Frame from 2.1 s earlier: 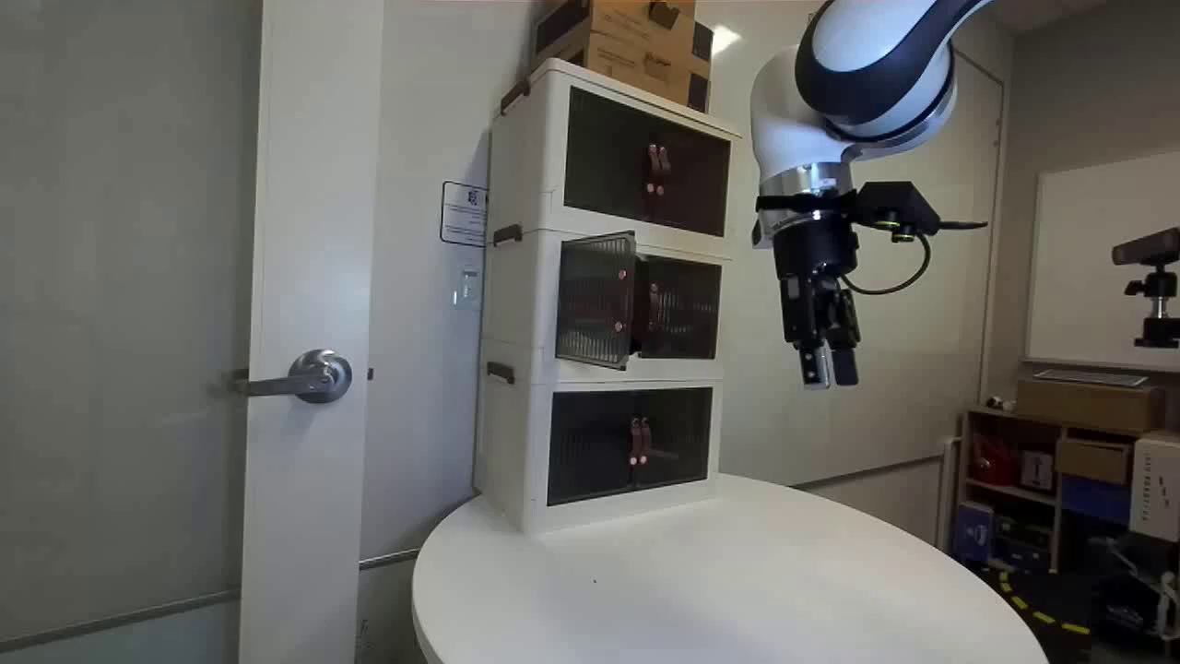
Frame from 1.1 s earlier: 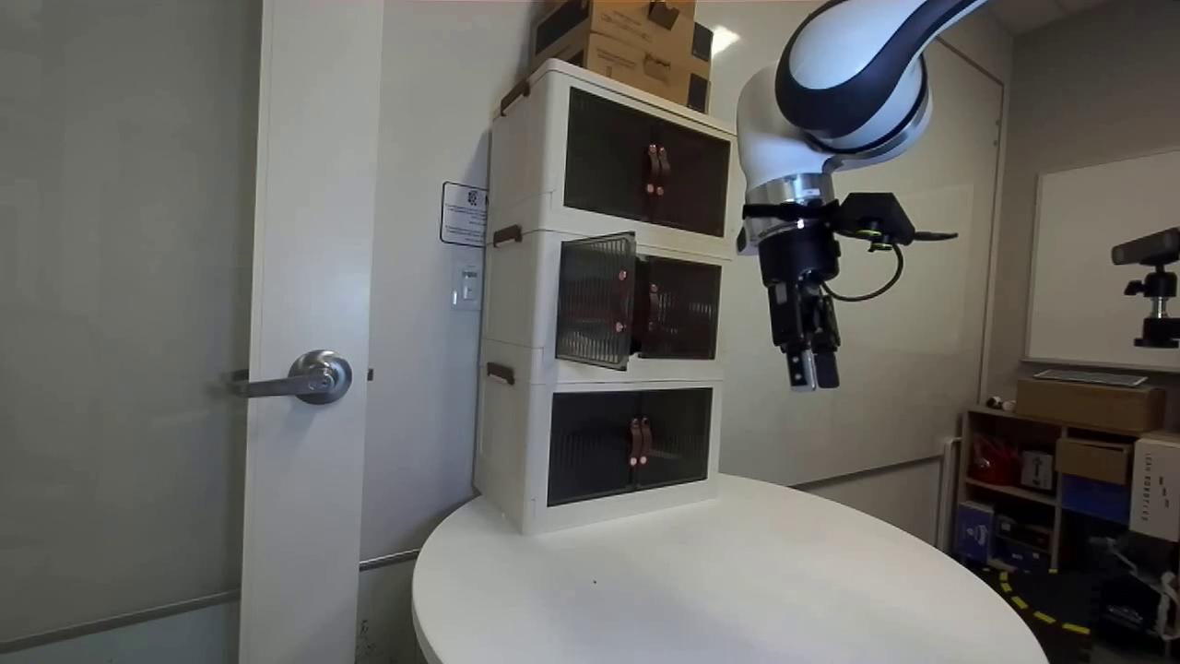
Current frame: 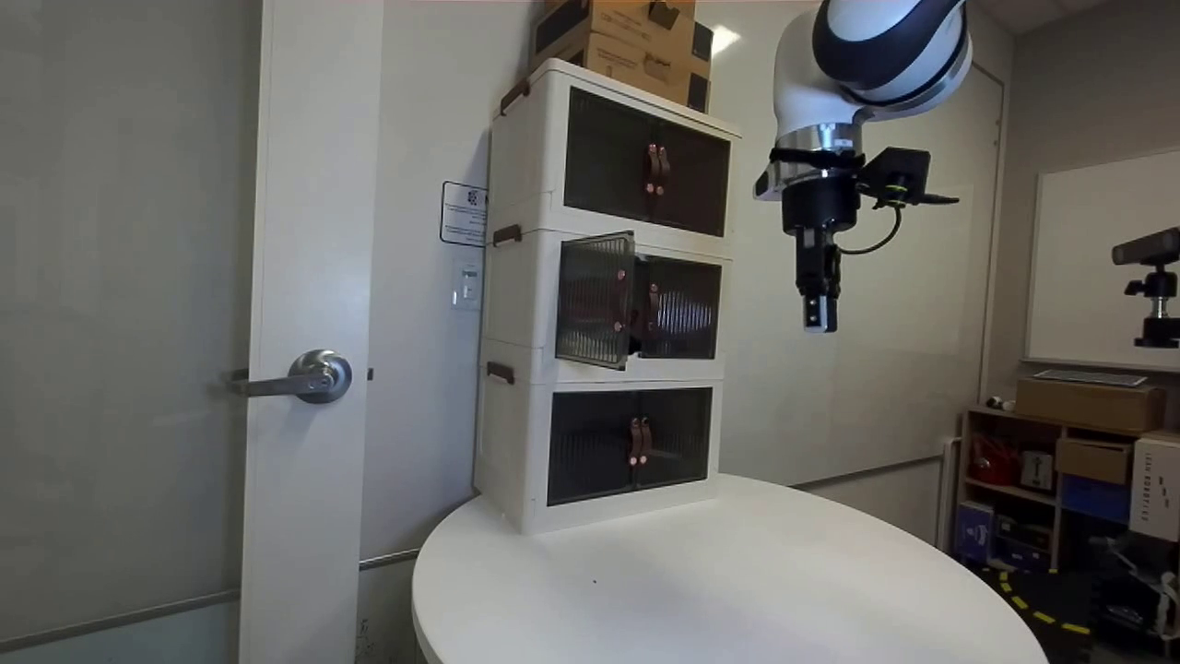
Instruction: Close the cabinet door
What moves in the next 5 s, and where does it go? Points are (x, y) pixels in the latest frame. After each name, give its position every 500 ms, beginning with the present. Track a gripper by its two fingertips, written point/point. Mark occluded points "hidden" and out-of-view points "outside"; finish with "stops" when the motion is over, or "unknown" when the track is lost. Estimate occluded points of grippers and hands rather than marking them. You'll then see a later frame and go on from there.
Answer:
gripper: (826, 333)/(815, 335) (784, 294)/(762, 301) (750, 271)/(717, 286) (705, 253)/(667, 276) (656, 246)/(616, 274) (624, 247)/(581, 278) (595, 261)/(569, 279) (577, 262)/(576, 263) (580, 267)/(580, 267) (598, 270)/(598, 271) (618, 281)/(617, 282)

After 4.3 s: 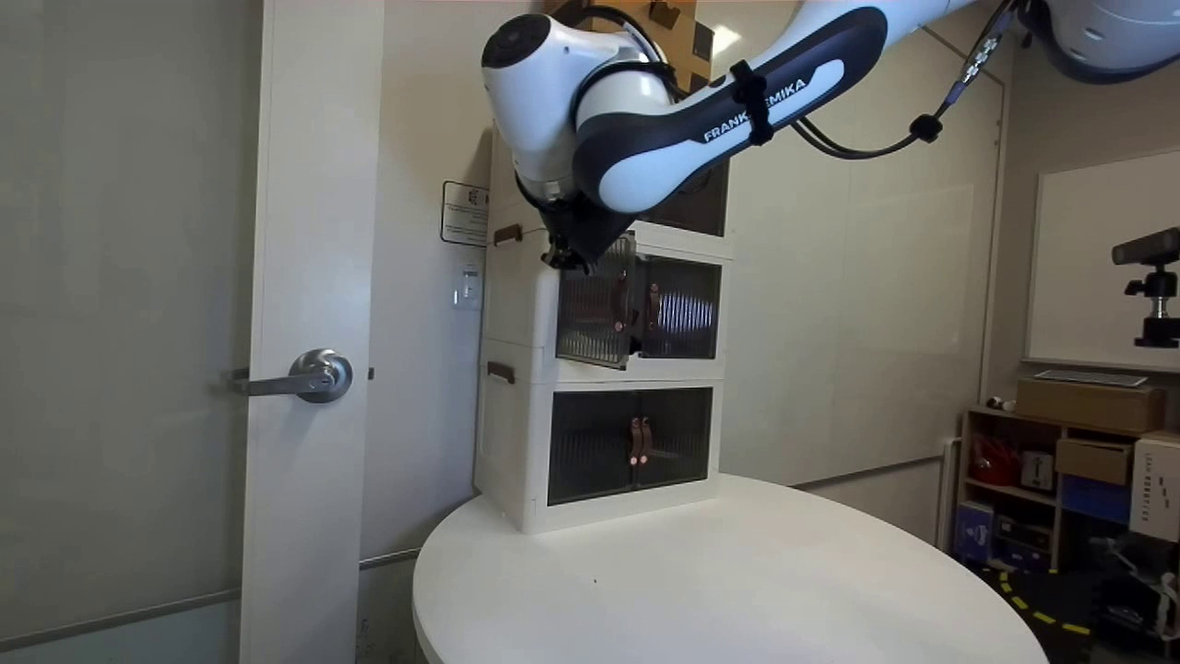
gripper: (588, 269)/(588, 269) (609, 274)/(609, 275) (629, 289)/(629, 289) (650, 290)/(649, 291) (658, 276)/(657, 277) (653, 282)/(652, 282) (643, 274)/(642, 274) (639, 282)/(638, 282) (636, 288)/(635, 288) (640, 288)/(632, 292) (633, 297)/(601, 307)

